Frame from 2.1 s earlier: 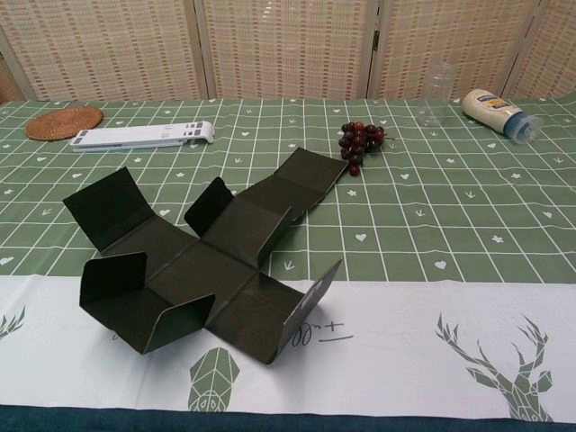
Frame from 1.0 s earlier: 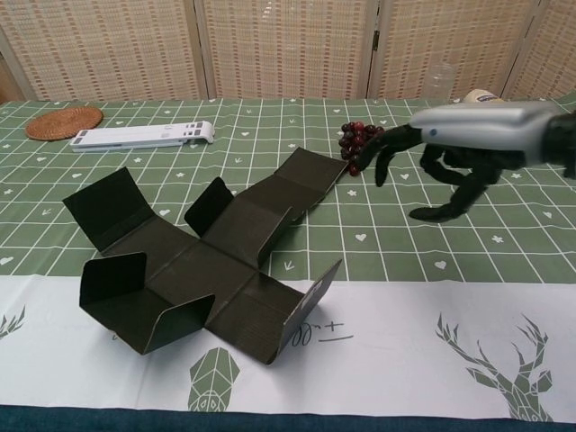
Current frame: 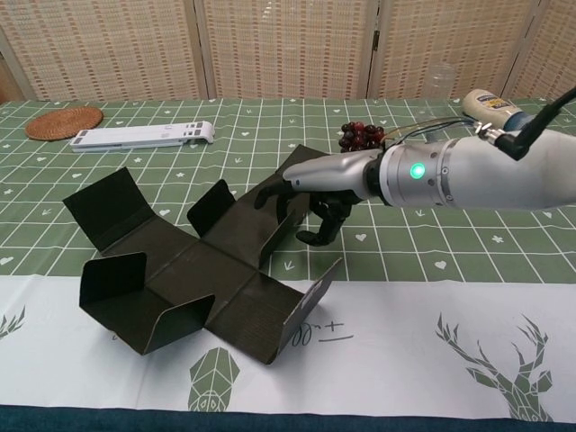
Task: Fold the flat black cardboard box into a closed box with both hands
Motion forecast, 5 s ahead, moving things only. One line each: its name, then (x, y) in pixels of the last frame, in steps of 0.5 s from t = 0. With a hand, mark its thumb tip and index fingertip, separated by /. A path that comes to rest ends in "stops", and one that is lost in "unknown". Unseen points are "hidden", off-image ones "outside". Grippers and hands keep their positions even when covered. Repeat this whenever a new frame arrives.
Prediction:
black cardboard box: (210, 258) (213, 259) (228, 260) (228, 257) (215, 256) (215, 256) (215, 256) (215, 256) (215, 256) (218, 255) (236, 235)
right robot hand: (297, 235)/(256, 207) (286, 234)/(265, 228) (293, 237)/(280, 231) (292, 231)/(277, 220) (302, 233)/(269, 194) (331, 232)/(272, 159) (330, 231)/(268, 175) (319, 235)/(255, 186) (313, 231)/(254, 190) (312, 229)/(260, 186) (326, 224)/(285, 173)

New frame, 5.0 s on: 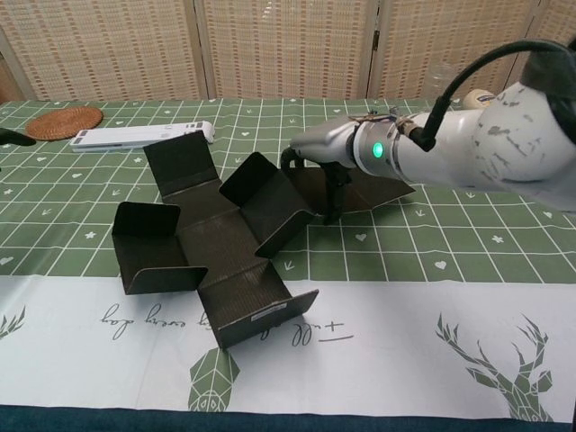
black cardboard box: (237, 234) (232, 235) (225, 238) (214, 242) (205, 248) (198, 251) (193, 251) (189, 251) (186, 252) (184, 254) (181, 246)
left robot hand: (0, 236)/(34, 142) (80, 256)/(115, 160) (122, 267)/(143, 163) (138, 271)/(143, 173) (142, 280)/(150, 188) (146, 286)/(160, 201) (149, 290)/(162, 209) (152, 290)/(159, 214) (154, 291)/(157, 218) (153, 293)/(154, 221) (147, 287)/(148, 216)
right robot hand: (327, 223)/(286, 172) (320, 225)/(278, 171) (308, 222)/(261, 169) (290, 213)/(224, 168) (279, 214)/(200, 176) (271, 216)/(185, 185) (265, 216)/(175, 189) (258, 214)/(166, 189) (251, 215)/(158, 190) (246, 219)/(146, 192) (245, 214)/(134, 175)

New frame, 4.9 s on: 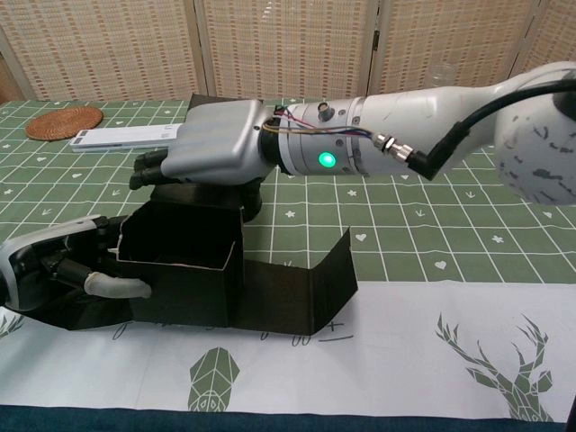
black cardboard box: (183, 250) (176, 235) (160, 195) (146, 146) (141, 129) (145, 137) (153, 166) (168, 211) (172, 235) (176, 240) (178, 242)
left robot hand: (149, 291)/(150, 219) (140, 277)/(142, 207) (122, 240)/(121, 175) (104, 175)/(101, 128) (100, 152)/(95, 111) (102, 159)/(99, 114) (113, 194)/(114, 138) (133, 248)/(140, 178) (144, 281)/(155, 204) (146, 288)/(159, 209) (148, 290)/(162, 210)
right robot hand: (246, 220)/(131, 186) (245, 200)/(140, 143) (300, 146)/(212, 49) (391, 139)/(326, 18) (356, 162)/(292, 29) (292, 159)/(222, 6) (252, 176)/(168, 26) (248, 219)/(158, 103) (239, 250)/(144, 160) (232, 265)/(159, 205) (229, 274)/(170, 238)

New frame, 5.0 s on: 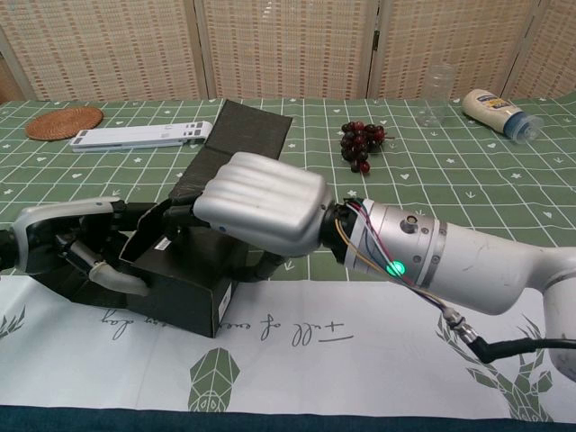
black cardboard box: (178, 242) (177, 243) (180, 245) (178, 243) (178, 241) (181, 239) (182, 236) (176, 239) (165, 236) (157, 238) (157, 238)
left robot hand: (148, 290)/(162, 210) (148, 291)/(164, 212) (147, 291)/(164, 212) (144, 288)/(162, 212) (144, 284)/(164, 207) (147, 276)/(174, 194) (135, 265)/(167, 191) (112, 265)/(148, 183) (90, 253)/(127, 167) (82, 246)/(120, 163) (82, 244)/(122, 160)
right robot hand: (229, 274)/(170, 238) (229, 277)/(182, 254) (230, 283)/(200, 273) (226, 284)/(201, 276) (232, 280)/(195, 266) (269, 266)/(167, 221) (296, 245)/(203, 168) (334, 266)/(262, 185) (275, 238)/(218, 163) (260, 242)/(217, 162) (264, 278)/(239, 193)

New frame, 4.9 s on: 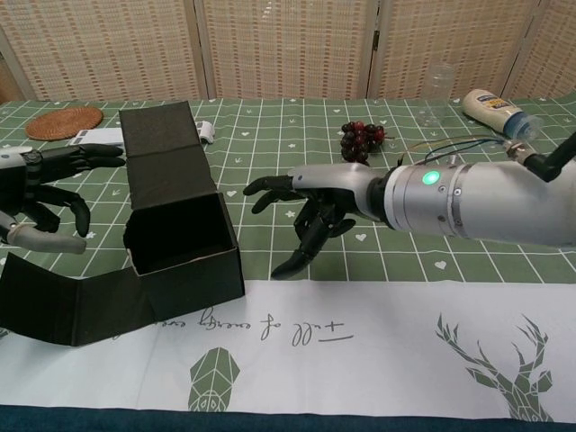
black cardboard box: (157, 238) (157, 238) (161, 225) (213, 153) (221, 120) (207, 135) (202, 158) (201, 185) (205, 204) (208, 218) (209, 222)
left robot hand: (85, 246)/(124, 162) (72, 237)/(112, 154) (49, 200)/(77, 119) outside (76, 166)/(49, 58) (88, 158)/(95, 50) (100, 138)/(106, 20) (127, 196)/(151, 111) (144, 228)/(166, 165) (156, 255)/(174, 210) (161, 269)/(176, 232)
right robot hand: (273, 275)/(245, 192) (230, 289)/(214, 201) (221, 266)/(219, 192) (262, 197)/(278, 138) (270, 170)/(296, 116) (254, 188)/(279, 130) (234, 210)/(258, 146) (229, 239)/(247, 175) (232, 258)/(244, 189) (235, 273)/(243, 200) (237, 278)/(244, 203)

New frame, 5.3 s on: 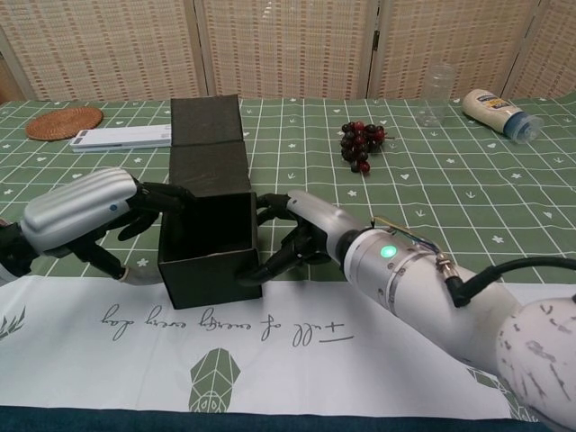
black cardboard box: (209, 223) (212, 224) (211, 224) (216, 220) (218, 209) (219, 210) (219, 210) (219, 210) (221, 206) (222, 190) (218, 174)
left robot hand: (164, 275)/(178, 237) (167, 280)/(183, 245) (165, 282)/(179, 245) (162, 271)/(194, 207) (130, 243)/(170, 133) (106, 225)/(135, 108) (124, 251)/(145, 152) (160, 267)/(174, 191) (186, 260)/(188, 187) (190, 237)/(189, 166) (177, 223)/(182, 147)
right robot hand: (238, 279)/(245, 203) (239, 280)/(247, 205) (239, 281)/(247, 206) (244, 278)/(251, 203) (246, 267)/(255, 190) (258, 262)/(268, 175) (312, 189)/(319, 97) (355, 121)/(363, 28) (371, 134)/(381, 42) (365, 146)/(381, 68) (345, 156)/(368, 91)

